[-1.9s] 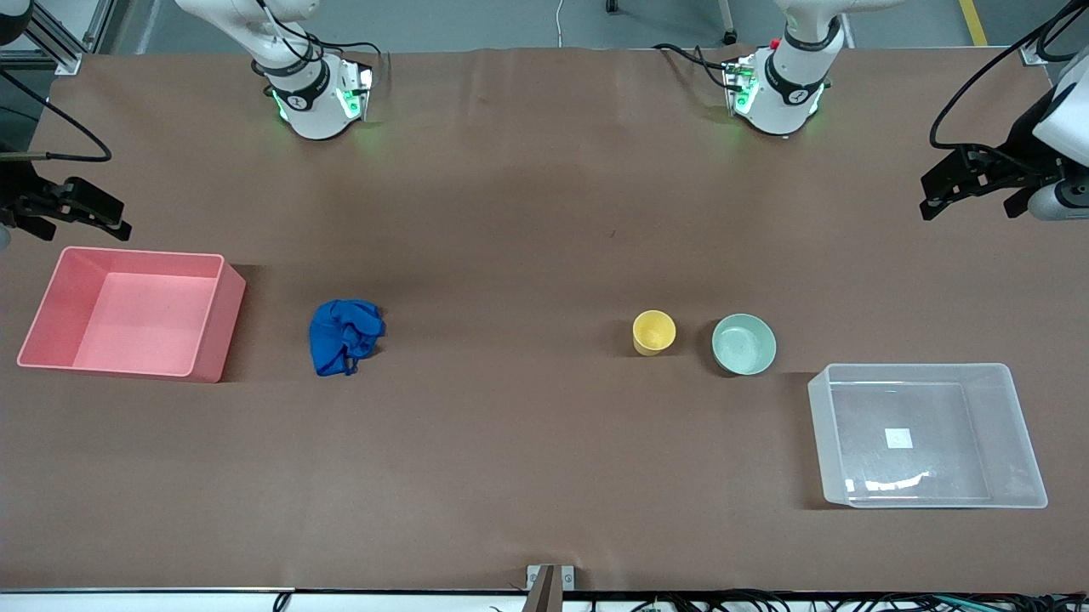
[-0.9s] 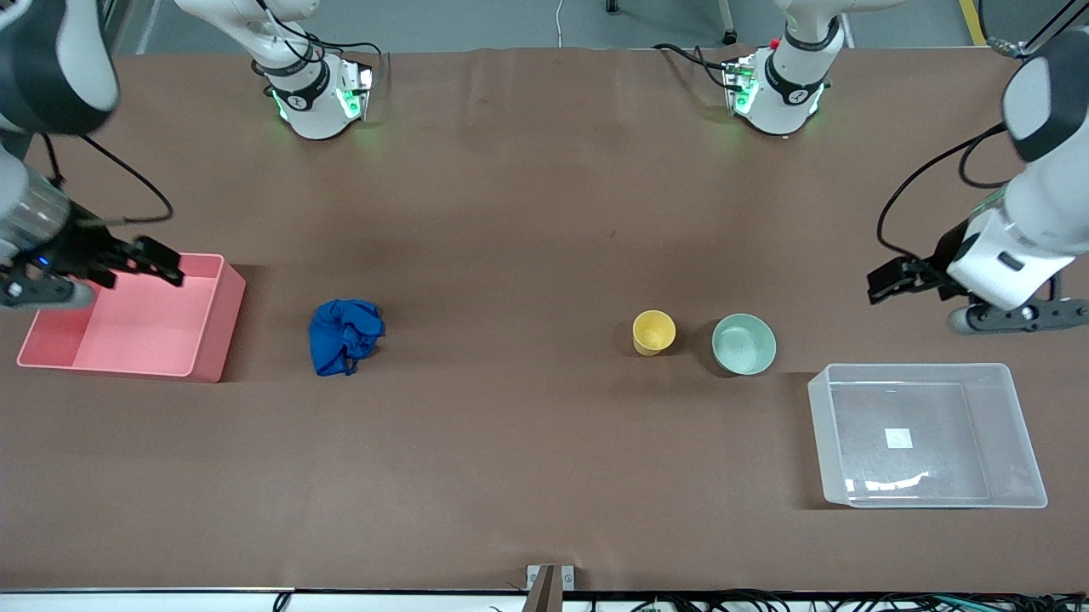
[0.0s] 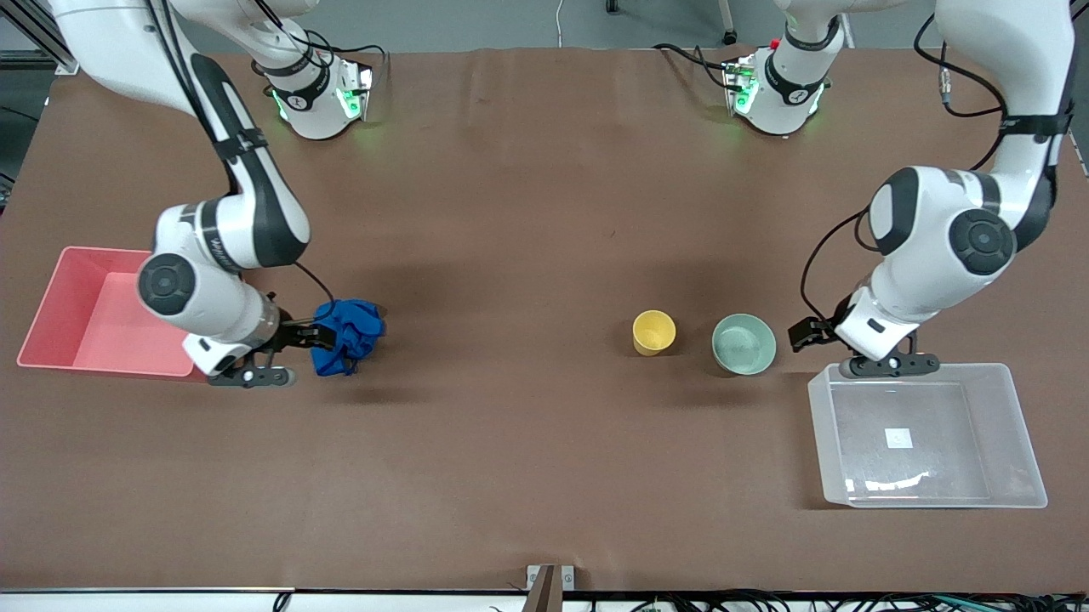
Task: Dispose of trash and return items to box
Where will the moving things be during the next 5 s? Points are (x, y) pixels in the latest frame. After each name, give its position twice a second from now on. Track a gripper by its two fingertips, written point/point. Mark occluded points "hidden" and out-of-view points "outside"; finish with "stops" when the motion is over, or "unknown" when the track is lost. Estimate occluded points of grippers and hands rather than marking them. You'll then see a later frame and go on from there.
blue crumpled cloth: (345, 335) (345, 335) (345, 335) (345, 337) (337, 335) (272, 319) (203, 302) (160, 299) (175, 326) stops
mint green bowl: (744, 343) (744, 343) (744, 343) (744, 343) (739, 356) (795, 387) (856, 419) (896, 443) stops
robot's left gripper: (795, 348)/(845, 345) (757, 347)/(803, 341) (743, 343)/(786, 336) (745, 341)/(771, 337) (764, 351)/(765, 351) (849, 370)/(850, 370) (952, 410)/(953, 410) (921, 438)/(923, 438) (911, 445)/(939, 441) (884, 424)/(935, 413) (796, 376)/(849, 369)
robot's right gripper: (280, 347)/(327, 346) (316, 341)/(360, 340) (333, 339)/(372, 336) (347, 339)/(356, 339) (340, 336)/(345, 335) (262, 314)/(268, 315) (177, 294)/(183, 295) (156, 306)/(162, 307) (132, 318)/(162, 320) (46, 309)/(107, 308) (64, 241)/(133, 239)

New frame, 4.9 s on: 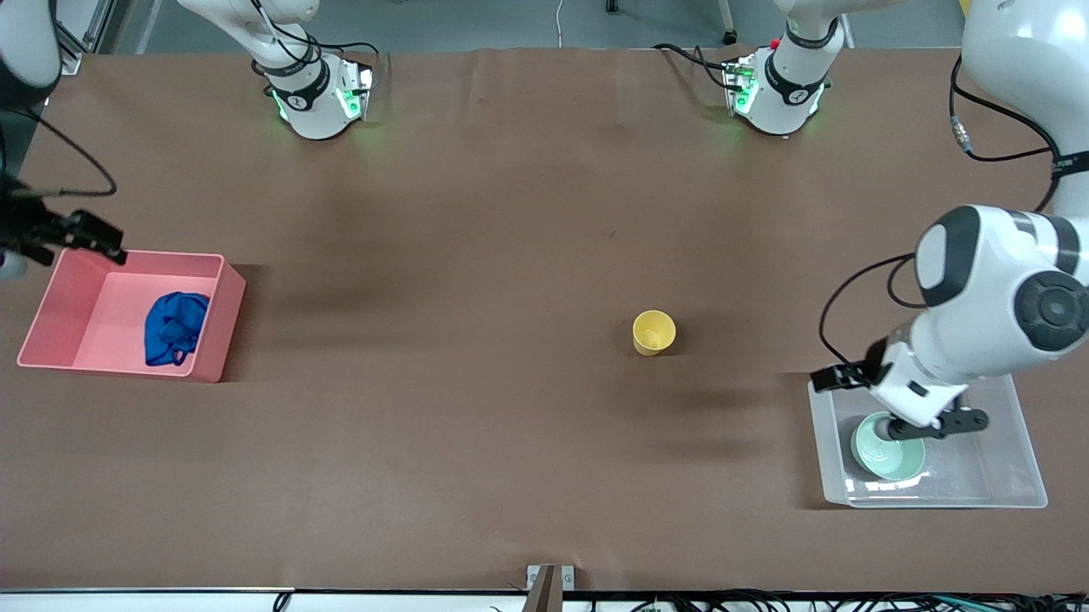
yellow cup: (653, 332) (653, 332) (653, 332) (653, 332) (663, 336) (732, 371) (823, 401) (922, 429) (916, 440) (901, 445) (898, 447)
robot's left gripper: (817, 386)/(872, 379) (733, 359)/(784, 349) (671, 341)/(714, 328) (665, 333)/(699, 322) (665, 334)/(674, 331) (721, 366)/(722, 365) (895, 405)/(897, 405) (950, 432)/(952, 432) (935, 446)/(937, 446) (917, 443)/(926, 443) (914, 441)/(963, 444)
robot's right gripper: (53, 259)/(121, 258) (85, 208)/(157, 203) (29, 185)/(110, 182) (37, 209)/(114, 205) (43, 221)/(116, 218) (48, 222)/(120, 219) (48, 222)/(121, 219) (47, 222)/(119, 218) (34, 222)/(107, 218) stops

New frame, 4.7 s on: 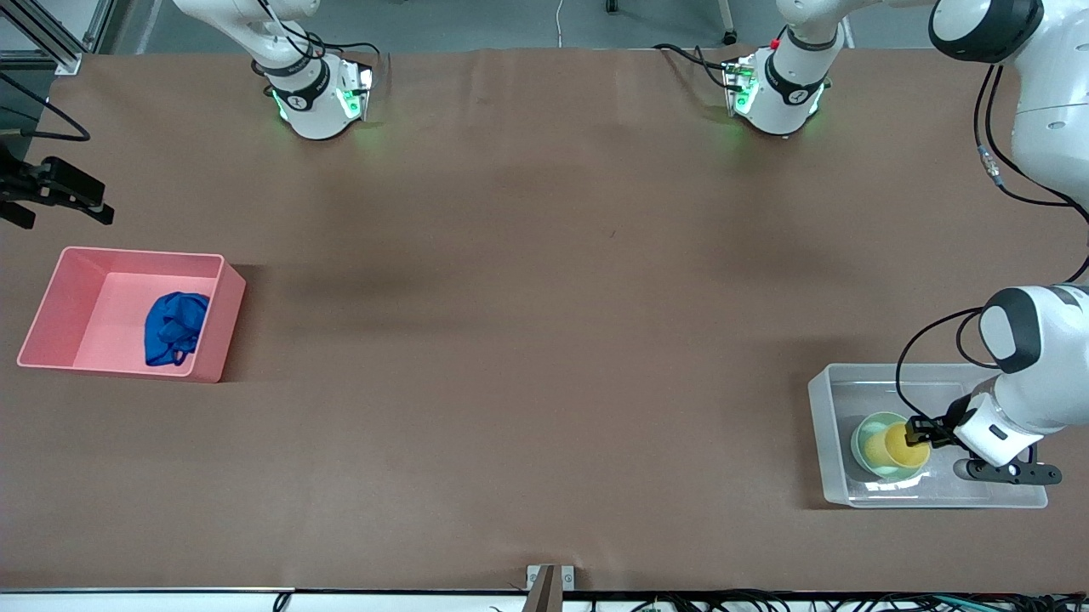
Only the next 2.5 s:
robot's left gripper: (910, 442)/(933, 444) (928, 433)/(985, 437) (923, 371)/(994, 373) (873, 294)/(949, 290) (874, 242)/(949, 235) (895, 218)/(972, 214)

